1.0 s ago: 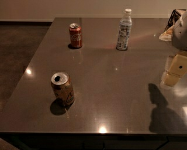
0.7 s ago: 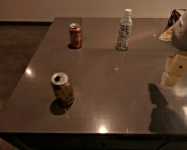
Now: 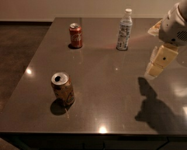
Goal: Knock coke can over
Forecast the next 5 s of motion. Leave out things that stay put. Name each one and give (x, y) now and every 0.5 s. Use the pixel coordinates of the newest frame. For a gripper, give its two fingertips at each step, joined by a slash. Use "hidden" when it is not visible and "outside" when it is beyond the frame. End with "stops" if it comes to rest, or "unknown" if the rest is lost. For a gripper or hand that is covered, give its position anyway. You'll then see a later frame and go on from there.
robot gripper: (148, 77)/(149, 32) (124, 69)/(129, 29) (104, 61)/(114, 27) (87, 53)/(102, 24) (79, 47)/(95, 22) (73, 43)/(89, 21) (69, 40)/(84, 21) (66, 39)/(80, 21) (65, 37)/(78, 22) (67, 34)/(73, 26) (73, 35)/(77, 28)

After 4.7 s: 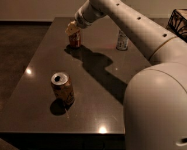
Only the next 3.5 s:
red coke can: (75, 35) (82, 36) (89, 37) (96, 43) (103, 49) (108, 54) (108, 57) (108, 59)
robot gripper: (67, 33)/(72, 27) (75, 35)/(79, 28) (83, 37)/(86, 30) (89, 44)/(92, 36) (96, 51)/(99, 43) (101, 57)/(103, 48) (102, 61)/(103, 51) (103, 64)/(103, 54)

